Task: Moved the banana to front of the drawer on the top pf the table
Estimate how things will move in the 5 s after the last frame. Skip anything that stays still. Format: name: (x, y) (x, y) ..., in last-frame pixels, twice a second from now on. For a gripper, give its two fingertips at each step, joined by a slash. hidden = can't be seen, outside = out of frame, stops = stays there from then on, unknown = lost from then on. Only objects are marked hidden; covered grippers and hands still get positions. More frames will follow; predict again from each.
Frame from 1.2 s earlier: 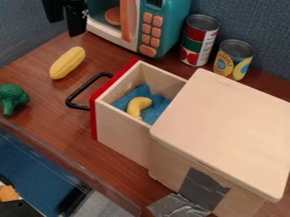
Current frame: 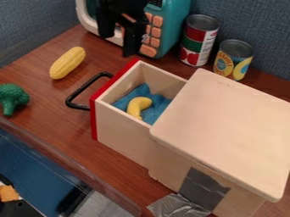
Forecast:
yellow toy banana: (138, 106) (138, 106) (138, 106) (137, 106) (136, 106) (134, 105) (130, 104) (125, 98) (132, 73) (119, 29) (109, 39)
wooden drawer with red front: (140, 113) (140, 113) (140, 113) (140, 113) (138, 112) (137, 111) (132, 110) (126, 109) stops
black robot gripper: (106, 36)/(129, 55) (126, 52)/(150, 76) (132, 72)/(155, 97) (132, 83)/(154, 108) (123, 89)/(150, 110) (115, 95)/(146, 113) (108, 101)/(138, 117) (108, 102)/(130, 114) (118, 76)/(135, 83) (103, 29)/(120, 38) (94, 40)/(110, 47)

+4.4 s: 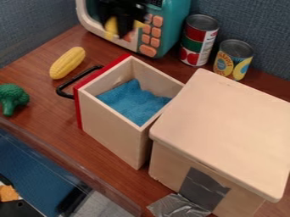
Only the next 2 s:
yellow toy banana: (121, 27) (111, 37) (101, 47) (117, 65) (116, 66)
black robot gripper: (104, 27)/(122, 37) (96, 38)/(112, 45) (87, 49)/(102, 54) (108, 53)/(127, 61) (99, 28)/(121, 43)

